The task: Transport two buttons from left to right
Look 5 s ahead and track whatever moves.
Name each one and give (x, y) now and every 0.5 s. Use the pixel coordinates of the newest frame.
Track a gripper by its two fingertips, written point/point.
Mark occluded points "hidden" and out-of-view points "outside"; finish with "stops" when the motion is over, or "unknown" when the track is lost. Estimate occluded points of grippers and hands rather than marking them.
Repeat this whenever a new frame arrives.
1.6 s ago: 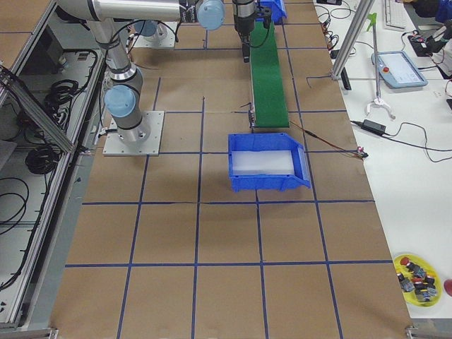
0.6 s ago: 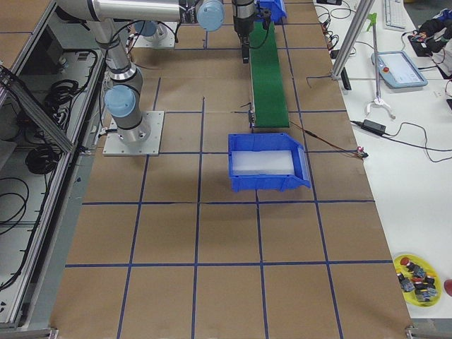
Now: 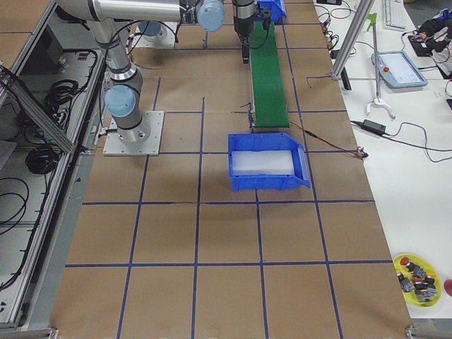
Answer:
robot's left gripper: outside outside outside outside outside/(244, 5) (245, 4)/(245, 11) (247, 8)/(247, 15) (247, 10)/(247, 15) (248, 8)/(248, 11) outside outside

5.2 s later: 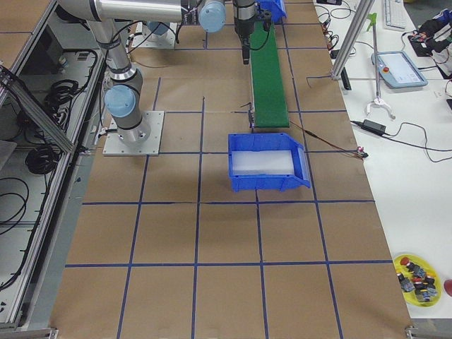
yellow-capped push button: hidden (265, 5) (263, 20) (262, 32) (262, 35) (262, 38) (263, 40) (263, 43) (264, 46) (264, 49) (265, 51)
robot's left gripper: outside (263, 5)/(263, 9) (264, 28)/(264, 32) (261, 36)/(261, 40) (265, 27)/(266, 35) (268, 9)/(269, 18) outside/(272, 2) outside outside outside (262, 0)/(262, 7)

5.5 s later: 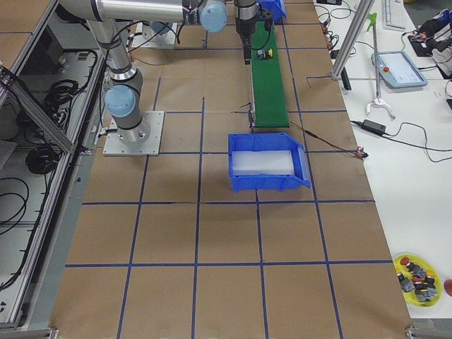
yellow-capped push button: (265, 54) (265, 57) (265, 60) (266, 62) (266, 65) (266, 68) (267, 71) (267, 74) (268, 77) (268, 80) (268, 82)
robot's left gripper: (260, 7)/(260, 14) (260, 8)/(261, 14) (262, 7)/(262, 11) outside outside outside/(263, 0) (261, 15)/(261, 19) (259, 30)/(260, 34) (262, 25)/(263, 33) (262, 6)/(263, 14) outside

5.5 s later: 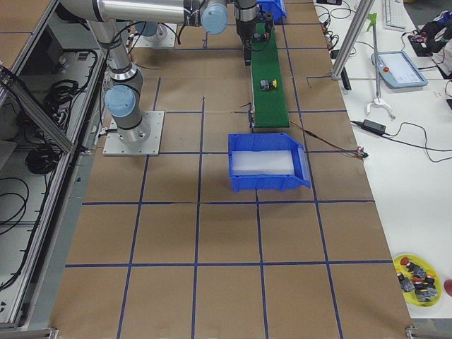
yellow-capped push button: (268, 85) (269, 88) (269, 91) (269, 94) (270, 97) (272, 106) (271, 121) (264, 146) (258, 159) (253, 164) (251, 165)
red-capped push button: (261, 37) hidden hidden hidden hidden hidden hidden (263, 55) (263, 58) (264, 61) (264, 64)
robot's right gripper: (248, 54)/(248, 68) (262, 66)/(263, 79) (270, 78)/(271, 92) (269, 88)/(270, 101) (267, 97)/(268, 107) (268, 102)/(268, 109) (267, 120)/(268, 128) (259, 147)/(260, 155) (254, 160)/(254, 168) (247, 164)/(248, 172) (246, 159)/(247, 175)

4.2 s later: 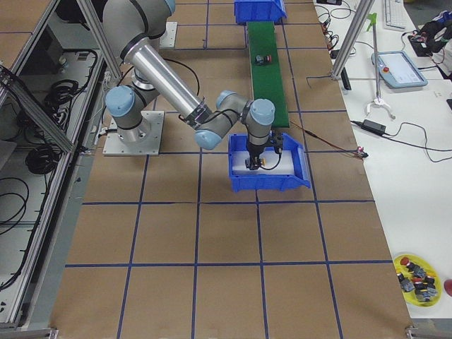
red-capped push button: (263, 59) (264, 62) (264, 65) (264, 67) hidden hidden hidden (266, 80) (267, 84) (267, 87) (268, 90)
robot's right gripper: (251, 162)/(252, 170) (246, 164)/(246, 172) (247, 158)/(248, 175) (260, 150)/(260, 168) (274, 119)/(275, 136) (276, 86)/(279, 101) (271, 66)/(275, 79) (271, 60)/(275, 72) (269, 65)/(273, 78) (269, 77)/(272, 90) (267, 86)/(269, 99)

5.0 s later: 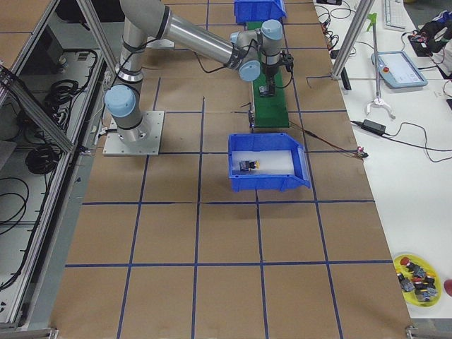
red-capped push button: (268, 90) (272, 92) (275, 95) (283, 104) (283, 132) (281, 152) (277, 160) (276, 163) stops
robot's right gripper: (267, 87)/(269, 99) (263, 92)/(265, 103) (266, 96)/(266, 102) (277, 102)/(278, 109) (279, 134)/(280, 143) (274, 151)/(275, 159) (269, 160)/(270, 167) (271, 162)/(272, 171) (274, 155)/(276, 173) (278, 138)/(281, 156) (272, 86)/(276, 104)

